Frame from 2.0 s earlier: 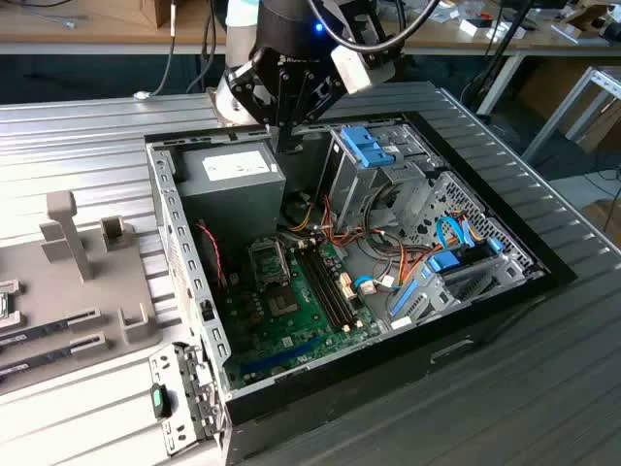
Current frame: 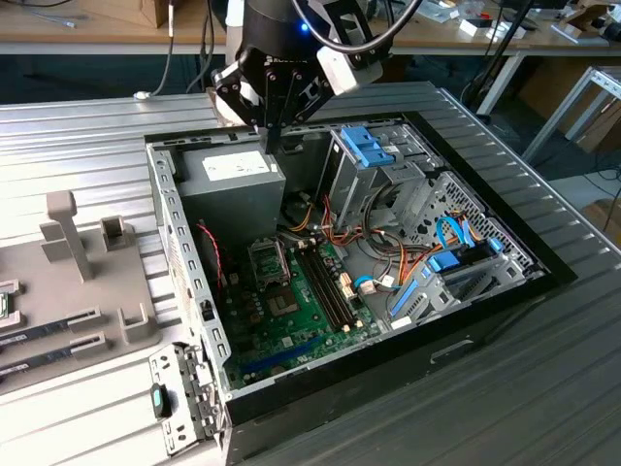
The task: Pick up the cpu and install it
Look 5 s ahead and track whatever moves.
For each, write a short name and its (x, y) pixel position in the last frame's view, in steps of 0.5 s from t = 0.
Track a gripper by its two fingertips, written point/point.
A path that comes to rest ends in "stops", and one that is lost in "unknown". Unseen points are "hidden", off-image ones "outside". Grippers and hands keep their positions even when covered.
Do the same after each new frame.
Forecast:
gripper: (268, 147)/(267, 148) (267, 148)/(266, 148) (265, 148)/(264, 148) (264, 148)/(264, 148) (263, 148)/(263, 148) (263, 148)/(262, 148) (262, 148)/(261, 148) (261, 148)/(260, 148) (258, 149)/(258, 149) stops

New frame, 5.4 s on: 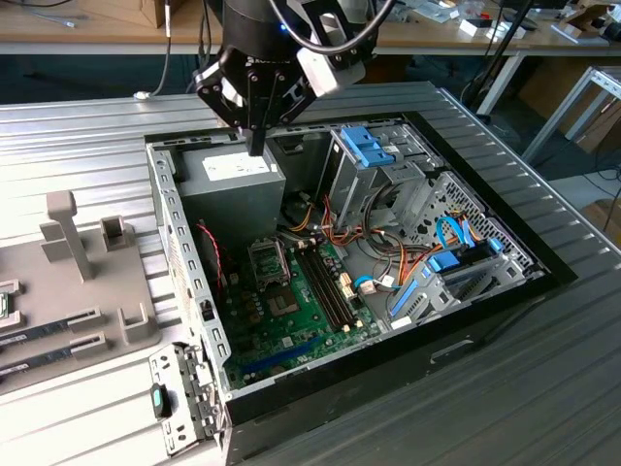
gripper: (254, 149)/(253, 149) (253, 149)/(252, 149) (250, 150)/(250, 150) (247, 150)/(246, 150) (246, 151)/(245, 151) (245, 151)/(244, 151) (244, 151)/(243, 151) stops

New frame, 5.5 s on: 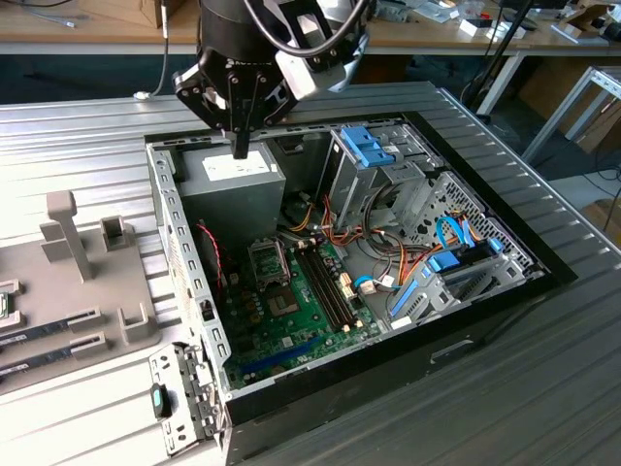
gripper: (238, 152)/(238, 152) (237, 152)/(237, 152) (236, 152)/(235, 152) (235, 153)/(234, 153) (233, 153)/(233, 153) (232, 153)/(231, 153) (230, 153)/(230, 153) (228, 154)/(228, 154) (226, 154)/(225, 154) stops

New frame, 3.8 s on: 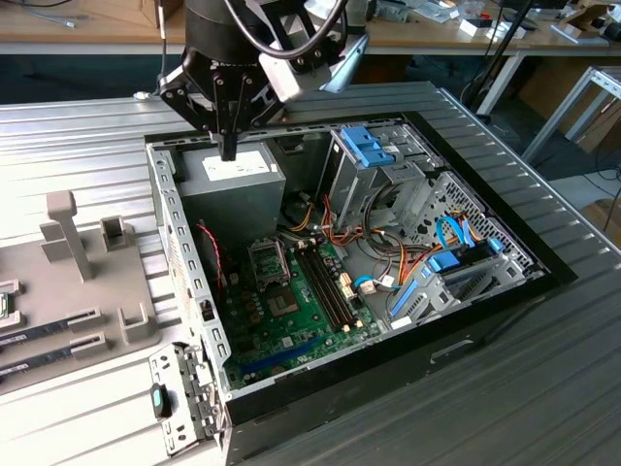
gripper: (227, 154)/(226, 154) (225, 154)/(224, 154) (223, 154)/(222, 154) (221, 155)/(220, 155) (220, 155)/(219, 155) (218, 155)/(217, 155) (216, 155)/(215, 155) stops

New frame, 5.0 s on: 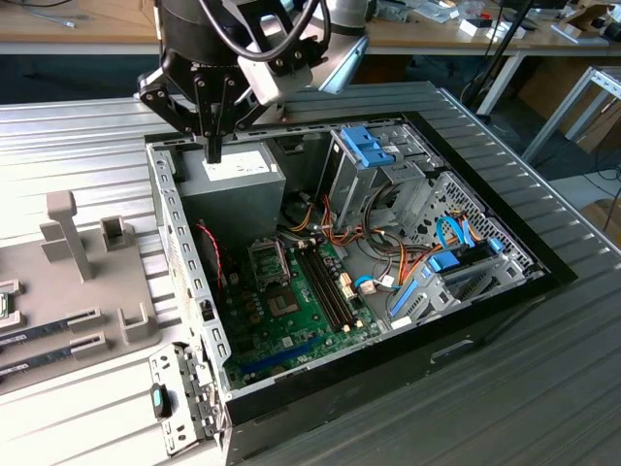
gripper: (212, 156)/(211, 156) (210, 156)/(210, 156) (207, 157)/(206, 157) (204, 157)/(203, 157) (203, 158)/(203, 158) (203, 158)/(203, 158) (203, 158)/(203, 158) (202, 158)/(202, 158) (200, 158)/(199, 158) (195, 159)/(194, 159) (190, 159)/(190, 159)

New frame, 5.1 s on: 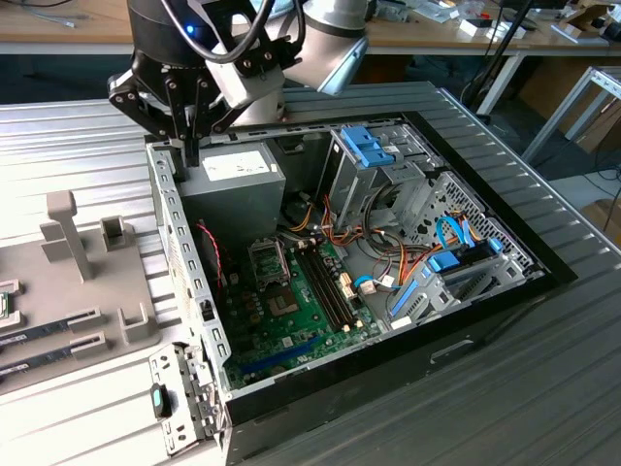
gripper: (190, 159)/(189, 159) (188, 160)/(187, 160) (186, 160)/(186, 160) (184, 160)/(184, 160) (182, 160)/(181, 161) (178, 161)/(177, 161) (176, 161)/(175, 161) (171, 162)/(170, 162) (163, 163)/(163, 163) (161, 164)/(160, 164) (158, 164)/(157, 164)

